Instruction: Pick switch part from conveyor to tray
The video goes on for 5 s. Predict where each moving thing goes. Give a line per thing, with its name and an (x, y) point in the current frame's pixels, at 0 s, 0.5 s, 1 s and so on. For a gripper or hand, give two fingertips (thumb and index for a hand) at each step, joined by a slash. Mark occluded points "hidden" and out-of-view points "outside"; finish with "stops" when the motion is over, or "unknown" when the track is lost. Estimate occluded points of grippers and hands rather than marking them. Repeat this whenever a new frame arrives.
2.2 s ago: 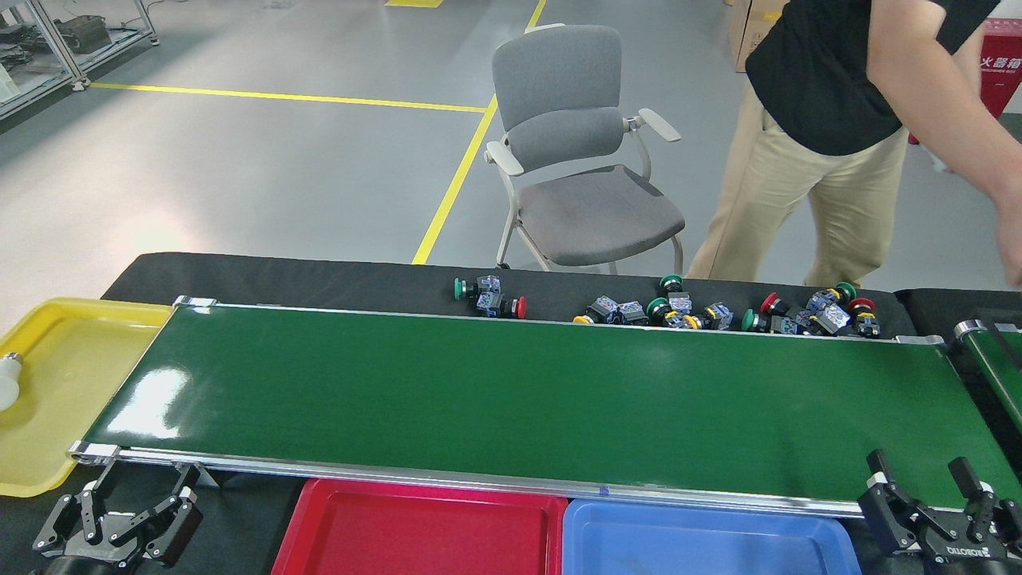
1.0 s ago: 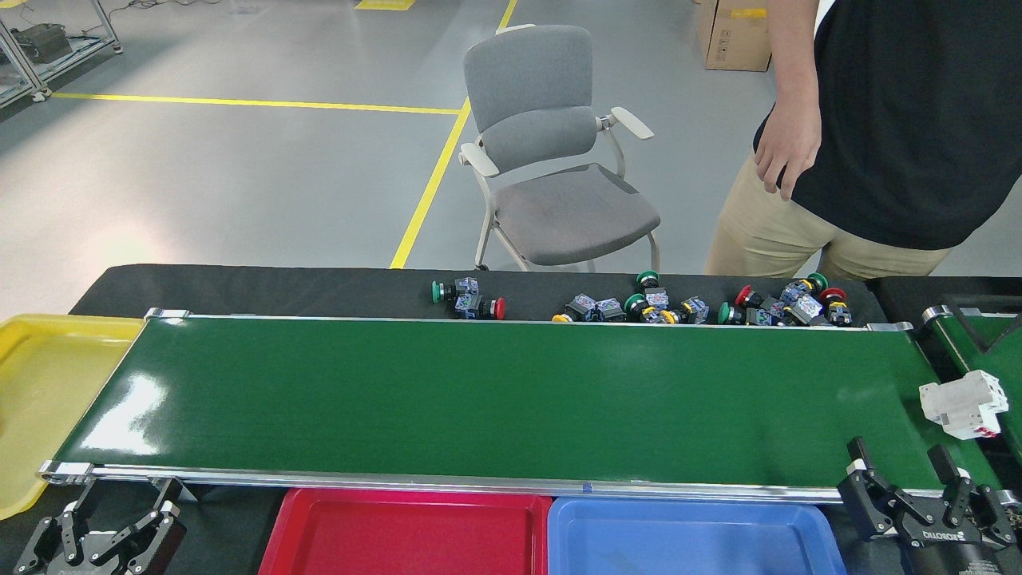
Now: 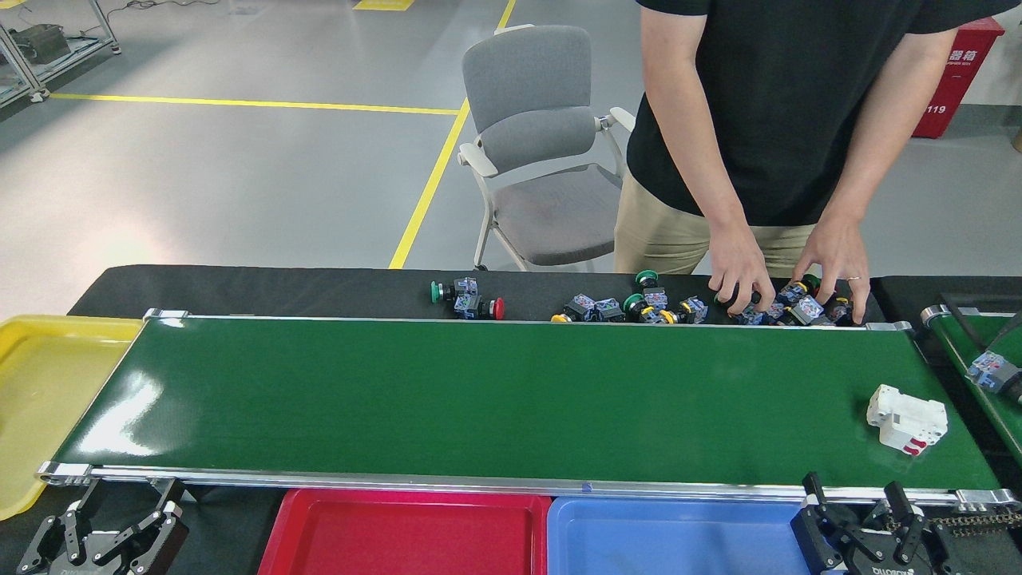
white circuit breaker: (907, 420) (877, 423) (844, 415) (811, 404) (764, 415) (737, 524) (737, 554) (736, 554) (735, 553) (738, 554) (745, 558)
white circuit breaker: hidden hidden (1020, 383) (1015, 384) (985, 391) (952, 399) (922, 403) (889, 403) (855, 402) (827, 402) (799, 405)
green push-button switch: (1000, 379) (955, 422) (921, 424) (891, 425) (857, 422) (816, 419) (782, 420) (747, 419) (712, 417) (683, 417) (657, 403)
red push-button switch: hidden (1010, 386) (944, 403) (905, 406) (871, 404) (831, 400) (799, 401) (766, 400) (732, 399) (704, 398) (679, 394)
red push-button switch: hidden hidden hidden hidden hidden hidden hidden hidden (953, 486) (923, 487) (890, 490)
yellow push-button switch: (685, 311) (685, 310) (689, 309) (692, 311) (689, 310) (684, 309) (689, 310) (726, 317) (769, 324) (779, 321) (822, 304)
green push-button switch: (453, 291) (460, 289) (464, 289) (467, 289) (465, 289) (461, 290) (465, 289) (465, 289) (463, 289) (468, 289) (478, 288)
hand on the left: (768, 294)/(762, 310) (755, 290)/(751, 318) (765, 291)/(758, 319) (806, 261)/(785, 286) outside (886, 208)/(878, 235) (720, 236)/(701, 254) (718, 267)/(700, 290) (762, 296)/(749, 327) (763, 297)/(774, 321) (816, 289)/(794, 305)
hand on the right: (792, 281)/(821, 303) (807, 283)/(833, 307) (824, 280)/(843, 301) (925, 231)/(918, 267) outside outside (803, 295)/(827, 329) (809, 295)/(834, 325) (816, 294)/(842, 319) (824, 299)/(850, 318) (907, 268)/(919, 295)
robot's left gripper: (108, 484)/(178, 485) (135, 481)/(202, 485) (140, 480)/(206, 485) (148, 478)/(213, 484) (148, 478)/(214, 484) (147, 479)/(213, 485) (148, 478)/(214, 484) (149, 478)/(215, 484) (149, 478)/(215, 484) (151, 472)/(216, 478) (172, 460)/(236, 469)
robot's right gripper: (890, 487)/(814, 479) (916, 480)/(836, 462) (878, 440)/(804, 423) (833, 418)/(810, 413) (782, 417)/(764, 419) (808, 546)/(786, 562) (810, 510)/(762, 539) (877, 437)/(811, 434) (872, 462)/(804, 457) (731, 421)/(669, 425) (715, 402)/(655, 405)

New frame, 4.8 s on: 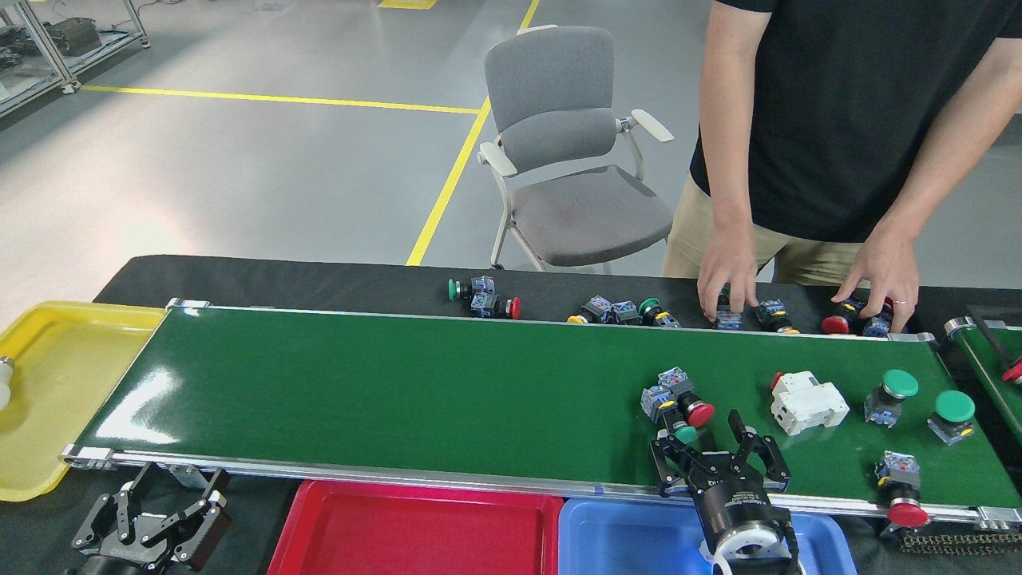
white circuit breaker: (739, 554) (753, 563) (757, 567) (756, 566) (753, 564) (747, 561) (739, 555) (742, 558) (749, 559) (750, 560) (740, 555)
white circuit breaker: (808, 402) (788, 407) (759, 406) (725, 404) (688, 400) (649, 395) (601, 391) (568, 389) (544, 386) (514, 385) (471, 383)
green push-button switch: (667, 412) (643, 392) (629, 377) (543, 487) (501, 557) hidden hidden hidden hidden hidden hidden
red push-button switch: (685, 396) (671, 392) (656, 375) (539, 491) (496, 539) (482, 536) (471, 536) (472, 536) (478, 535) (480, 535) (470, 534)
red push-button switch: (901, 487) (876, 493) (842, 492) (803, 490) (764, 486) (723, 480) (670, 473) (631, 469) (607, 468) (590, 476) (511, 559)
yellow push-button switch: (776, 318) (879, 286) hidden hidden hidden hidden (976, 425) (956, 430) (932, 434) (900, 434) (850, 424)
red push-button switch: (1019, 377) (1017, 403) (951, 436) (914, 434) (875, 429) (835, 422) (783, 414) (747, 412) (723, 413) (691, 412) (646, 405)
red push-button switch: hidden hidden hidden hidden hidden hidden hidden (1019, 378) (1011, 395) (962, 422) (911, 412)
hand on the left: (754, 303)/(736, 313) (894, 271)/(866, 295) outside (623, 260)/(599, 267) (594, 275)/(567, 286) (578, 301)/(551, 308) (679, 285)/(656, 307) (709, 290)/(692, 310) (734, 286)/(711, 298) (1020, 306)/(1017, 323) (954, 257)/(944, 277)
hand on the right: (834, 300)/(864, 316) (999, 228)/(988, 269) outside (819, 244)/(830, 275) (723, 268)/(728, 300) (659, 310)/(678, 324) (712, 288)/(736, 311) (727, 295)/(755, 318) (771, 287)/(786, 316) outside outside
robot's left gripper: (160, 467)/(225, 474) (181, 452)/(243, 461) (187, 451)/(249, 461) (185, 450)/(247, 460) (186, 451)/(248, 461) (186, 451)/(248, 462) (185, 462)/(246, 472) (197, 451)/(257, 467) (218, 445)/(275, 466) (222, 436)/(279, 458) (350, 383)/(393, 423)
robot's right gripper: (731, 415)/(669, 417) (694, 395)/(636, 399) (659, 380)/(631, 383) (545, 479)/(519, 504) (537, 510)/(493, 566) (747, 383)/(681, 390) (822, 460)/(751, 457) (678, 450)/(615, 466) (627, 442)/(597, 449) (596, 449)/(572, 458) (533, 519)/(485, 573)

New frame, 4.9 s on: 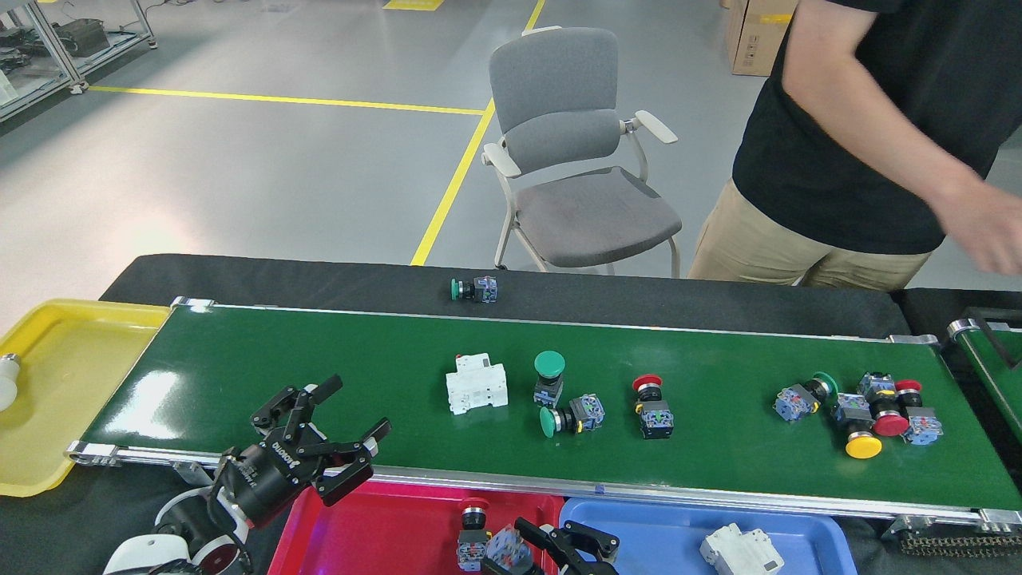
white circuit breaker: (741, 556) (732, 549) (714, 542) (707, 540) (719, 543) (729, 548) (734, 551) (735, 550) (736, 549) (732, 548) (725, 545)
white circuit breaker: (476, 383) (434, 384) (383, 388) (367, 382) (354, 364) (374, 339) (384, 336) (373, 335) (370, 334) (432, 374) (589, 517)
red push-button switch: (473, 535) (451, 529) (434, 532) (428, 533) (441, 529) (449, 526) (453, 525) (452, 525) (449, 528) (444, 532) (438, 532)
red push-button switch: (517, 557) (471, 573) (457, 573) (452, 573) (463, 573) (470, 573) (473, 573) (474, 573) hidden hidden hidden
yellow push-button switch: (856, 425) (808, 416) (750, 405) (710, 402) (692, 407) (668, 408) (649, 405) (611, 435) (508, 530) (490, 543) (484, 543)
red push-button switch: hidden (1012, 385) (909, 399) (855, 405) (840, 414) (818, 420) (790, 420) (757, 419) (724, 418) (686, 416) (641, 412)
red push-button switch: (652, 406) (608, 401) (554, 398) (517, 399) (498, 397) (475, 395) (449, 393) (416, 392) (386, 390) (349, 391) (305, 394)
red push-button switch: (917, 414) (867, 402) (807, 389) (767, 386) (751, 391) (728, 390) (703, 386) (671, 384) (637, 383) (603, 380) (559, 380)
green push-button switch: hidden hidden hidden hidden hidden (1017, 393) (992, 405) (950, 415) (914, 418) (876, 414) (829, 408)
green push-button switch: (474, 289) (472, 289) (755, 237) hidden hidden hidden hidden (1011, 383) (946, 390) (902, 387) (856, 380)
hand on the left: (1020, 256)/(1014, 281) (503, 265)/(470, 250) (770, 230)/(745, 231) (786, 231)/(772, 246) (723, 228)/(712, 241) (739, 215)/(728, 227) (728, 192)/(719, 205) outside outside outside outside
hand on the right: outside (907, 248)/(903, 255) (853, 215)/(865, 233) outside (923, 251)/(931, 260) (905, 255)/(916, 263) (896, 246)/(907, 253) outside outside outside outside
robot's left gripper: (342, 384)/(386, 424) (365, 381)/(407, 419) (357, 378)/(401, 409) (372, 394)/(372, 394) (343, 381)/(343, 381) (379, 345)/(379, 345) (378, 354)/(378, 355) (366, 350)/(366, 350) (363, 349)/(364, 349) (423, 388)/(423, 388) (569, 516)/(572, 521)
robot's right gripper: (538, 520)/outside (600, 436)/(547, 469) (769, 427)/(699, 428) (806, 450)/(733, 446) (763, 440)/(695, 434) (722, 420)/(657, 412) (656, 405)/(646, 406) (628, 430)/(617, 433) (575, 469)/(519, 510) (808, 394)/(740, 394) (935, 441)/(857, 429)

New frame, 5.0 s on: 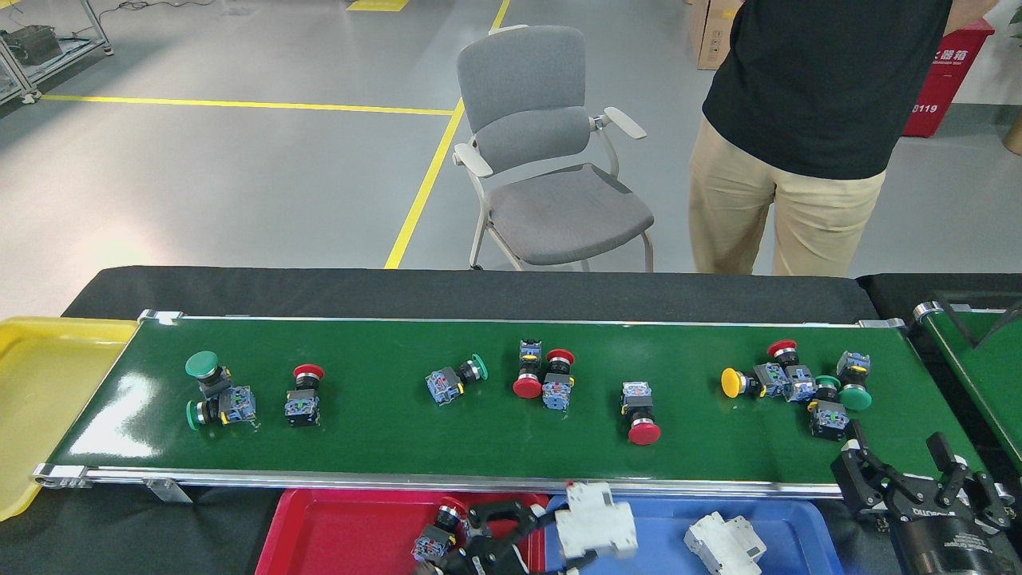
white circuit breaker: (725, 545) (725, 545) (732, 549) (742, 553) (747, 554) (733, 548) (727, 545) (739, 549) (738, 551) (725, 547) (718, 544)
white circuit breaker: (596, 522) (611, 559) (617, 563) (623, 566) (626, 567) (615, 562) (612, 561) (618, 564) (619, 564) (610, 561) (605, 559)
red push-button switch: (438, 532) (438, 535) (446, 534) (453, 528) (458, 524) (444, 526) (438, 530) (447, 527) (447, 529) (436, 533) (430, 535)
red push-button switch: (639, 412) (607, 412) (582, 412) (559, 410) (531, 405) (515, 389) (532, 457) (438, 554) (447, 562) (438, 566) (432, 568)
red push-button switch: (303, 395) (273, 395) (251, 389) (236, 379) (220, 369) (197, 369) (212, 365) (317, 458) (346, 536) (333, 545) (327, 548)
red push-button switch: (557, 380) (527, 379) (504, 377) (483, 374) (458, 371) (412, 372) (371, 373) (352, 369) (322, 369) (273, 376) (235, 380)
green push-button switch: (827, 407) (795, 407) (772, 410) (749, 413) (719, 414) (668, 406) (625, 403) (605, 404) (573, 404) (522, 403) (484, 402)
green push-button switch: (854, 380) (824, 380) (799, 384) (780, 387) (752, 388) (703, 381) (662, 377) (641, 378) (611, 377) (562, 376) (524, 375)
robot's left gripper: (574, 524)/(578, 530) (570, 513)/outside (180, 454)/(252, 465) (155, 414)/(222, 421) (198, 383)/(257, 387) (198, 376)/(217, 375) (208, 374)/(214, 374) (306, 463)/(330, 483) (291, 483)/(345, 524) (188, 472)/(257, 486) (180, 400)/(243, 409)
robot's right gripper: (935, 441)/(857, 429) (935, 441)/(857, 428) (792, 380)/(724, 383) (610, 392)/(549, 404) (536, 405)/(517, 410) (508, 388)/(499, 392) (564, 448)/(555, 458) (540, 461)/(499, 511) (760, 374)/(703, 382) (862, 437)/(792, 429) (862, 433)/(792, 423)

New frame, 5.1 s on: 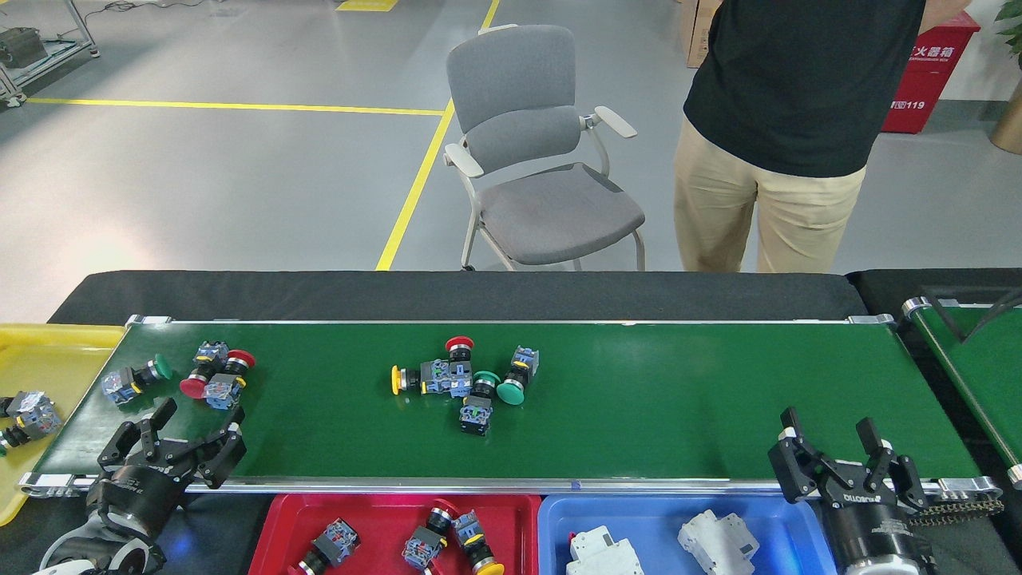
white circuit breaker: (717, 543) (657, 520) (641, 511) (646, 513) (650, 518) (650, 519) (649, 519) (641, 515) (627, 511) stops
white circuit breaker: (604, 559) (551, 549) (539, 546) (545, 548) (548, 551) (548, 553) (547, 553) (538, 553) (527, 553) stops
red push-button switch: (430, 535) (376, 550) (365, 555) (369, 558) (372, 559) (372, 559) (371, 559) (363, 561) (351, 564) stops
yellow push-button switch: (476, 545) (422, 553) (411, 556) (415, 557) (417, 558) (417, 559) (414, 559) (406, 563) (392, 566) stops
red push-button switch: (326, 548) (274, 572) (262, 573) (265, 573) (268, 573) (268, 573) hidden hidden hidden hidden hidden
red push-button switch: (228, 380) (102, 430) (61, 453) (87, 462) (198, 549) hidden hidden hidden hidden hidden hidden
green push-button switch: (477, 402) (372, 418) (320, 430) (290, 438) (258, 443) (218, 451) (179, 459) (125, 474) (70, 497) (66, 502) hidden
green push-button switch: (517, 375) (412, 385) (361, 396) (334, 402) (303, 408) (267, 414) (231, 420) (178, 433) (128, 452) (113, 462) (91, 464)
robot's left gripper: (177, 406)/(239, 414) (75, 441)/(148, 433) (55, 452)/(60, 451) (93, 459)/(96, 459) (192, 565)/outside outside outside (39, 515)/(119, 514) (62, 507)/(87, 505) (92, 527)/(98, 528) outside
robot's right gripper: (861, 419)/(792, 410) (765, 369)/(705, 369) (715, 360)/(656, 367) (719, 359)/(661, 365) (734, 360)/(674, 363) (741, 358)/(682, 361) (743, 358)/(683, 361) (742, 358)/(683, 361) (742, 358)/(683, 361) (742, 367)/(683, 369) (742, 368)/(683, 370)

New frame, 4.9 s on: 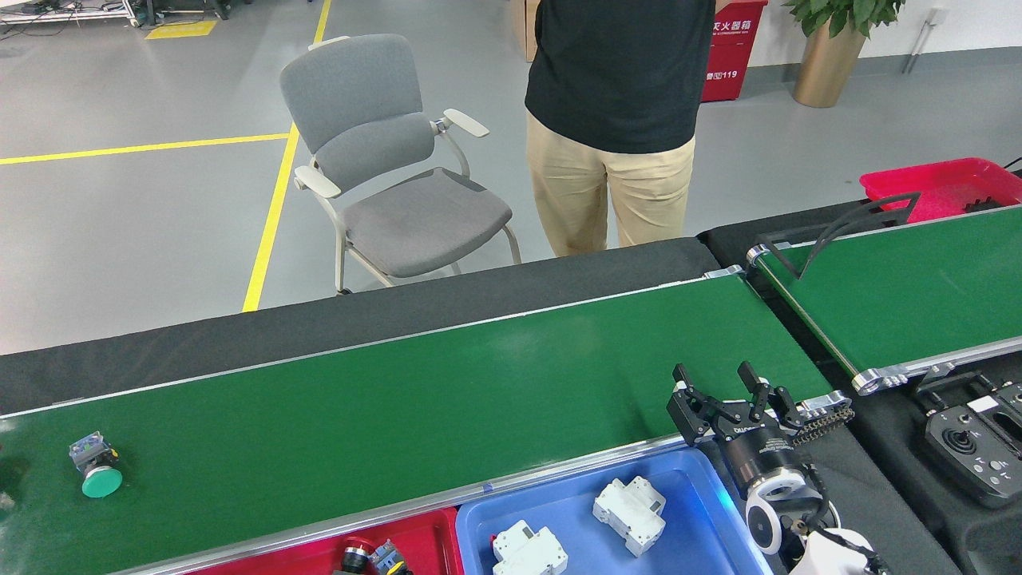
white circuit breaker: (629, 513) (629, 513) (623, 512) (608, 507) (597, 502) (613, 508) (620, 510) (647, 519) (696, 536) (712, 543) (723, 546)
white circuit breaker: (529, 553) (528, 553) (524, 553) (510, 553) (501, 551) (516, 553) (520, 554) (546, 554) (587, 559) (601, 561) (610, 562)
red push-button switch: (351, 564) (351, 564) (347, 565) (334, 568) (325, 570) (339, 569) (345, 568) (369, 562) (409, 548) (423, 542) (433, 538)
yellow push-button switch: (394, 565) (394, 565) (390, 567) (375, 570) (365, 572) (379, 570) (385, 568) (411, 562) (456, 552) (471, 547) (481, 546)
red push-button switch: hidden hidden hidden hidden hidden hidden hidden (265, 573) (304, 559) (321, 550) (331, 546)
green push-button switch: (96, 463) (59, 473) (19, 491) hidden hidden (75, 545) hidden hidden (303, 569) (312, 566) (323, 562)
robot's left gripper: outside outside outside/(39, 567) outside outside (72, 547)/(78, 547) outside outside (59, 529)/(143, 529) (82, 521)/(162, 525) (122, 502)/(196, 510)
robot's right gripper: (742, 368)/(683, 370) (742, 368)/(683, 370) (742, 368)/(683, 370) (740, 368)/(681, 371) (733, 367)/(674, 372) (736, 366)/(678, 370) (738, 366)/(679, 370) (732, 354)/(673, 358) (724, 351)/(665, 354) (750, 334)/(687, 335) (772, 328)/(705, 326)

